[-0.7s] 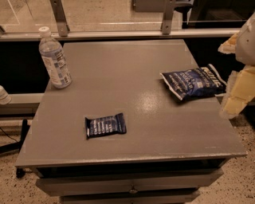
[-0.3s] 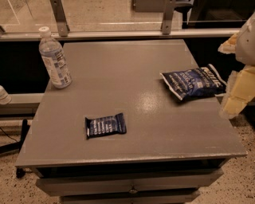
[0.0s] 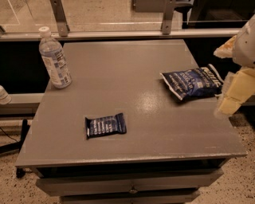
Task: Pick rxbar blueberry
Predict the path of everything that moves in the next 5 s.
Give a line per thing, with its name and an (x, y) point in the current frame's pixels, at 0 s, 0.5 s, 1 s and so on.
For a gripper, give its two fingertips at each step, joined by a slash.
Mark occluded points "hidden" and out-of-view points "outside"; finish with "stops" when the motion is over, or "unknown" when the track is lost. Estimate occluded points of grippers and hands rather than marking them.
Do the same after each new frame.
robot gripper: (218, 115)/(214, 54) (184, 129)/(187, 73) (147, 141)/(155, 84) (115, 150)/(127, 89) (99, 153)/(112, 90) (99, 151)/(112, 91) (100, 149)/(112, 92) (98, 142)/(108, 100) (96, 135)/(104, 108) (96, 132)/(102, 113) (96, 131)/(101, 114)

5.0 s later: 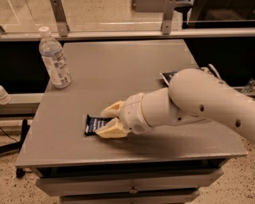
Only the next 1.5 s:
dark blue snack bar: (106, 127) (105, 119) (106, 101) (107, 86)
robot gripper: (96, 131)/(101, 114) (95, 124)/(100, 107) (97, 106)/(101, 90) (98, 91)/(103, 76)

